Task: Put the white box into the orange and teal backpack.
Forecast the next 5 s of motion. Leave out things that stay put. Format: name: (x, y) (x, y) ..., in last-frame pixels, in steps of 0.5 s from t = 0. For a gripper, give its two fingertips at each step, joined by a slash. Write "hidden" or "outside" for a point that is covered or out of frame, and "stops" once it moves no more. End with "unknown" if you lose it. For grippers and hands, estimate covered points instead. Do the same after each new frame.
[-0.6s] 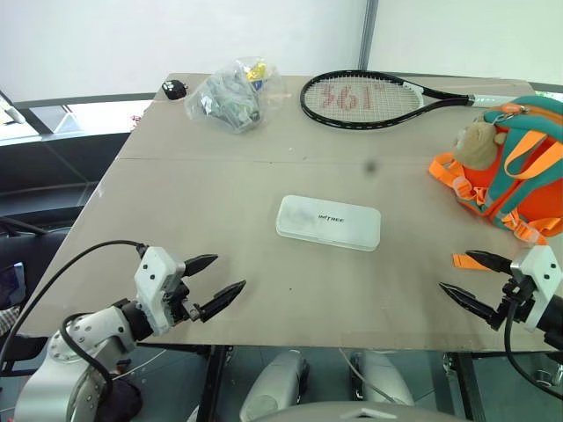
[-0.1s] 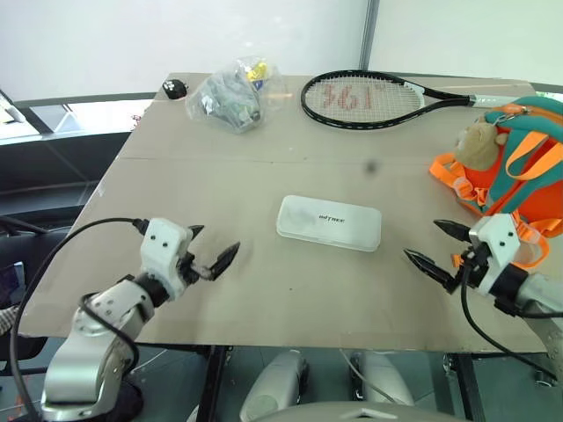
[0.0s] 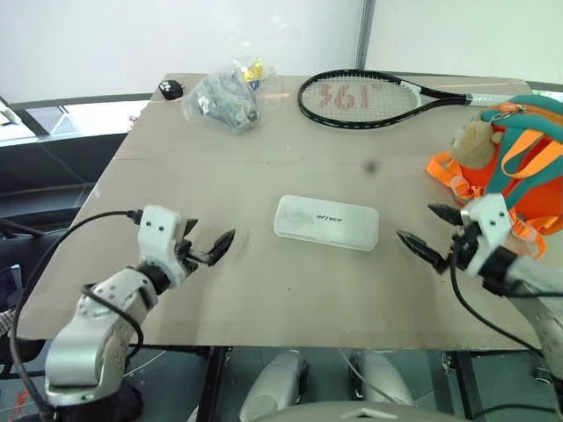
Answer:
white plastic box: (328, 222) (328, 222) (326, 220) (318, 211) (322, 210) (321, 196) (303, 175) (252, 123) (216, 115) (226, 130) (279, 154)
orange and teal backpack: (516, 167) (516, 167) (516, 167) (516, 167) (516, 167) (515, 164) (492, 151) (399, 154) (352, 166) stops
beige plush zipper charm: (477, 145) (477, 145) (477, 145) (477, 145) (477, 145) (473, 138) (439, 109) (336, 144) (307, 198) (312, 194) (314, 200)
left gripper: (198, 219)/(235, 229) (249, 219)/(268, 221) (291, 220)/(297, 214) (300, 226)/(309, 213) (305, 226)/(313, 215) (306, 215)/(313, 203) (295, 195)/(300, 184) (254, 147)/(258, 136) (218, 147)/(222, 135) (226, 161)/(229, 155) (277, 180)/(280, 184)
right gripper: (428, 206)/(397, 231) (401, 218)/(386, 232) (378, 226)/(375, 232) (371, 220)/(369, 228) (411, 219)/(399, 226) (527, 204)/(489, 216) (457, 134)/(441, 140) (365, 148)/(358, 147) (358, 183)/(353, 184) (354, 178)/(348, 176) (354, 179)/(348, 178)

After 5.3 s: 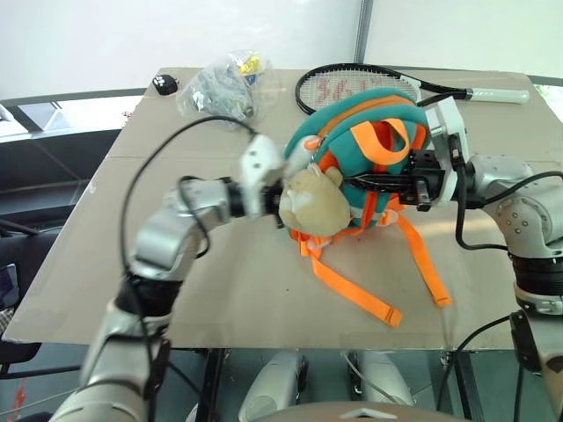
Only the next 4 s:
orange and teal backpack: (354, 164) (346, 164) (338, 164) (333, 163) (331, 160) (328, 159) (326, 151) (332, 147) (367, 130)
beige plush zipper charm: (314, 202) (313, 196) (312, 189) (309, 186) (296, 183) (302, 178) (263, 177) (264, 208) (278, 164)
left gripper: (320, 185)/(324, 193) (306, 181)/(317, 193) (291, 178)/(311, 193) (282, 177)/(307, 199) (259, 173)/(282, 197) (283, 181)/(305, 196) (256, 184)/(267, 189) (258, 215)/(264, 217) (272, 172)/(279, 173)
right gripper: (350, 180)/(343, 179) (345, 174)/(338, 173) (340, 168)/(333, 167) (337, 165)/(330, 164) (335, 161)/(329, 161) (336, 162)/(330, 164) (361, 135)/(357, 140) (375, 123)/(372, 129) (418, 116)/(413, 121)

